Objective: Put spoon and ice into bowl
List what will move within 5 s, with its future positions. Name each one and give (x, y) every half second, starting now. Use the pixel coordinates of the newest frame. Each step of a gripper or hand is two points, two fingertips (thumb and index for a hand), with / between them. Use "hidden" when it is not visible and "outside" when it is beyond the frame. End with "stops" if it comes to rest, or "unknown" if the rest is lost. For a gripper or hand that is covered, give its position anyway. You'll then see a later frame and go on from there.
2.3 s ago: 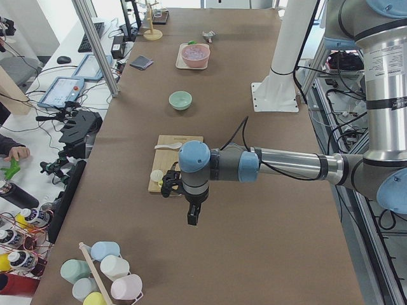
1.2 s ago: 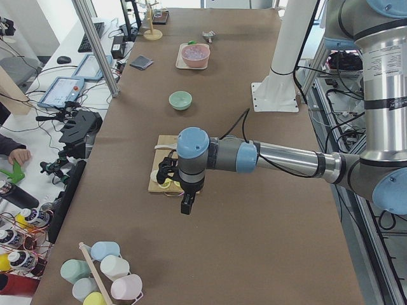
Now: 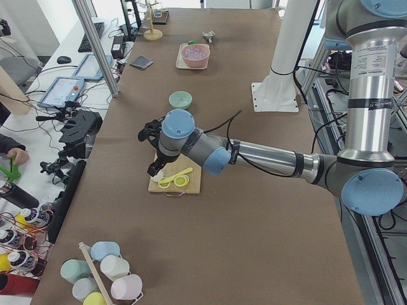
white spoon: hidden (169, 146) (169, 146) (169, 146) (169, 145) (169, 144) (169, 130) (172, 115) (179, 103) (180, 99) (178, 102)
green plastic hand tool: (11, 172) (11, 169) (11, 168) (11, 167) (12, 167) (13, 166) (15, 166) (16, 165) (18, 163) stops
human hand: (9, 157)/(15, 164) (8, 155)/(17, 162) (8, 158)/(17, 161) (9, 158)/(17, 161) (11, 158)/(17, 161) (12, 157)/(18, 161) (14, 157)/(20, 160) (15, 155)/(22, 158) (17, 152)/(24, 156) (17, 151)/(28, 152) (18, 151)/(30, 150)
robot's left gripper: (155, 167)/(171, 152) (156, 153)/(166, 138) (160, 146)/(165, 132) (164, 148)/(168, 134) (166, 147)/(169, 139) (167, 146)/(168, 143) (167, 136)/(167, 135) (174, 111)/(174, 110) (181, 98)/(181, 97) (178, 98)/(178, 97) (178, 102)/(178, 94)
robot's right gripper: (199, 7)/(196, 4) (192, 22)/(191, 16) (189, 35)/(190, 27) (190, 40)/(192, 33) (190, 41)/(192, 33) (190, 41)/(192, 33) (190, 41)/(192, 33) (191, 43)/(192, 35) (192, 45)/(192, 37) stops

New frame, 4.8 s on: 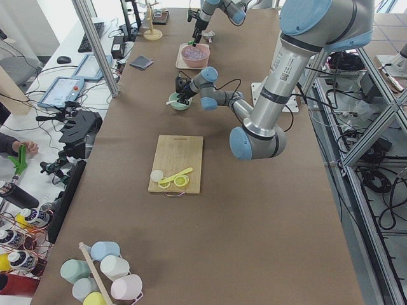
clear ice cube: (199, 57) (199, 57) (199, 57) (199, 57) (199, 57) (199, 57) (198, 57) (197, 55) (193, 59) (190, 64) (186, 70)
human hand: (18, 151)/(30, 151) (17, 151)/(29, 149) (14, 147)/(26, 147) (9, 141)/(20, 144) outside outside outside outside outside outside outside
robot's left gripper: (178, 100)/(177, 99) (176, 101)/(178, 88) (164, 120)/(171, 106) (161, 133)/(170, 120) (162, 135)/(170, 121) (162, 136)/(170, 122) (162, 136)/(170, 122) (162, 135)/(170, 122) (155, 139)/(165, 125) (142, 160)/(155, 144) (159, 202)/(168, 182)
robot's right gripper: (193, 47)/(193, 39) (194, 48)/(194, 40) (194, 51)/(196, 43) (196, 55)/(200, 48) (198, 60)/(201, 53) (199, 61)/(201, 55) (199, 60)/(200, 57) (196, 57)/(197, 54) (193, 56)/(194, 54) (190, 60)/(190, 58) (186, 71)/(187, 69)

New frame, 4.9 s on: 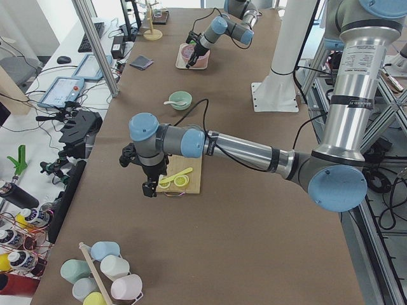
clear ice cube: (187, 67) (183, 79) (180, 89) (181, 93) (181, 98) stops
robot's left gripper: (155, 195)/(164, 176) (166, 213)/(174, 192) (167, 214)/(175, 193) (169, 216)/(176, 195) (171, 218)/(178, 197) (178, 222)/(184, 200) (186, 221)/(192, 200) stops
robot's right gripper: (187, 69)/(187, 66) (182, 83)/(183, 81) (182, 95)/(183, 92) (185, 98)/(186, 95) (183, 97)/(186, 89) (178, 78)/(182, 71) (180, 51)/(183, 43) (190, 29)/(189, 21) (206, 16)/(204, 9) (220, 10)/(219, 4) (223, 10)/(223, 4)

